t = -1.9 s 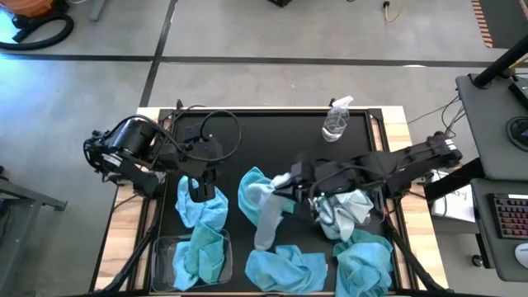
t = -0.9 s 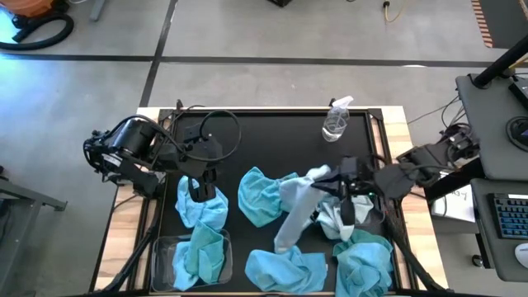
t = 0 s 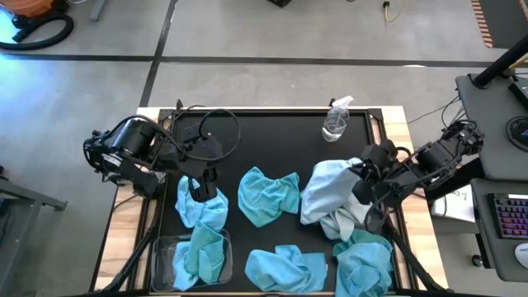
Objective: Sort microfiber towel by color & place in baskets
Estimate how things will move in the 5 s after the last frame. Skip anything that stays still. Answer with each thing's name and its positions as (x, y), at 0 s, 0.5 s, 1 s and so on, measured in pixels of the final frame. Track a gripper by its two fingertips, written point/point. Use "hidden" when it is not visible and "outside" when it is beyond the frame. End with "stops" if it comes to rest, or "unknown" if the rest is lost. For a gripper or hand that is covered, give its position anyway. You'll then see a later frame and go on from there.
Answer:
pale blue-white towel: (328, 189) (330, 195) (325, 192) (331, 192) (337, 191) (344, 196) (341, 200) (339, 204) stops
robot's right gripper: (350, 168)/(350, 168) (355, 185)/(355, 185) (345, 175)/(345, 175) (350, 175)/(350, 175) (358, 166)/(358, 166) (361, 180)/(361, 180) (357, 191)/(357, 191) (349, 201)/(349, 201) (342, 206)/(343, 204) (335, 214)/(338, 206) (324, 198)/(327, 191)

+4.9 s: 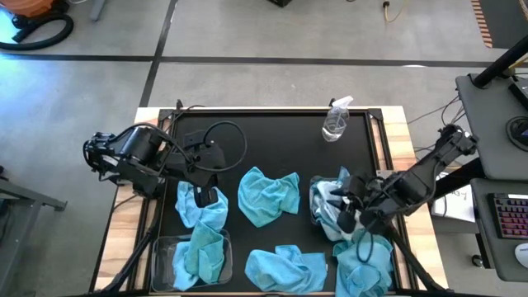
teal towel: (267, 196) (267, 196) (267, 196) (267, 196) (267, 196) (267, 196) (267, 196) (271, 196) (273, 194) (275, 195) (255, 199)
robot's left gripper: (224, 166)/(226, 174) (225, 168)/(226, 176) (240, 190)/(239, 198) (253, 203)/(252, 211) (251, 197)/(250, 204) (251, 199)/(250, 205) (249, 202)/(247, 208) (252, 204)/(250, 210) (251, 203)/(251, 203) (263, 197)/(263, 197) (257, 184)/(257, 184)
robot's right gripper: (327, 200)/(329, 193) (299, 207)/(301, 201) (295, 205)/(297, 199) (299, 204)/(300, 199) (300, 204)/(301, 199) (300, 204)/(301, 199) (300, 203)/(301, 199) (300, 203)/(301, 199) (300, 203)/(301, 199) (301, 200)/(302, 196) (305, 201)/(307, 197)

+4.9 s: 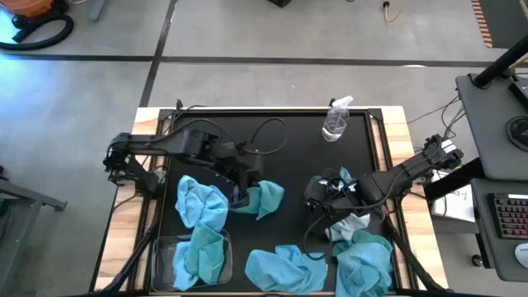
teal towel: (259, 199) (241, 201) (221, 227) (203, 252) (200, 256) stops
robot's left gripper: (259, 184)/(259, 184) (238, 191)/(238, 191) (211, 217)/(211, 217) (178, 256)/(178, 256) (178, 257)/(178, 258) (173, 252)/(173, 254) (175, 261)/(176, 262) (181, 250)/(181, 252) (173, 256)/(176, 261) (181, 230)/(186, 239) (180, 202)/(186, 209)

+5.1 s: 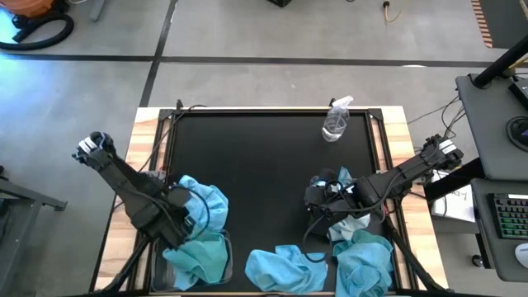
crumpled sky-blue towel: (201, 204) (201, 204) (201, 204) (201, 204) (201, 204) (202, 204) (203, 205) (203, 207) (206, 207) (211, 206) (213, 198)
robot's left gripper: (178, 199)/(184, 206) (169, 188)/(177, 194) (171, 188)/(178, 194) (184, 196)/(187, 205) (185, 192)/(190, 200) (181, 192)/(188, 198) (178, 193)/(185, 198) (189, 190)/(195, 196) (199, 190)/(204, 196) (207, 192)/(207, 192) (220, 186)/(220, 186)
robot's right gripper: (306, 202)/(307, 198) (306, 202)/(307, 198) (306, 202)/(307, 198) (306, 202)/(307, 198) (304, 196)/(306, 193) (302, 180)/(304, 177) (302, 163)/(304, 160) (303, 159)/(304, 155) stops

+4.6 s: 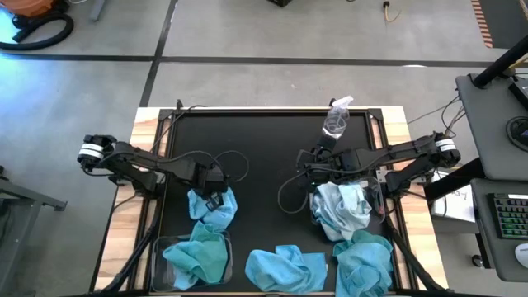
crumpled sky-blue towel: (212, 206) (214, 196) (210, 210) (201, 240) (193, 271) (196, 267) stops
robot's left gripper: (210, 191)/(210, 191) (217, 184)/(217, 184) (212, 173)/(212, 173) (184, 228)/(184, 228) (170, 273)/(170, 273) (170, 265)/(170, 265) (176, 251)/(176, 251) (177, 253)/(178, 253) (177, 258)/(182, 266) (174, 251)/(178, 260) (215, 225)/(219, 234)
robot's right gripper: (303, 158)/(304, 155) (303, 158)/(304, 155) (303, 158)/(304, 155) (303, 158)/(305, 155) (304, 160)/(305, 157) (305, 167)/(307, 164) (306, 167)/(307, 164) (306, 167)/(307, 164) (306, 167)/(308, 164) (307, 173)/(309, 170) (300, 191)/(301, 187)

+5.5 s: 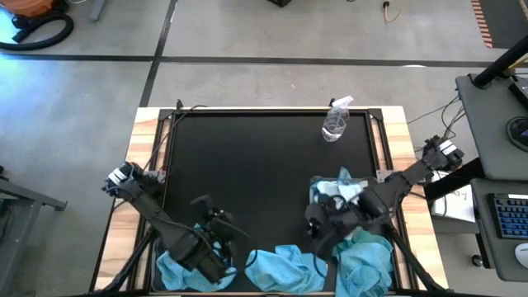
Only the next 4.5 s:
robot's left gripper: (229, 210)/(234, 219) (233, 204)/(235, 211) (233, 197)/(235, 203) (230, 193)/(232, 200) (228, 192)/(230, 199) (227, 190)/(229, 197) (227, 189)/(229, 196) (227, 189)/(229, 196) (224, 195)/(226, 202) (235, 214)/(236, 222)
robot's right gripper: (303, 233)/(304, 229) (303, 256)/(304, 253) (297, 274)/(298, 270) (297, 270)/(298, 266) (296, 264)/(297, 260) (299, 261)/(300, 256) (296, 259)/(297, 253) (291, 262)/(291, 262) (270, 268)/(270, 268) (253, 240)/(253, 240)

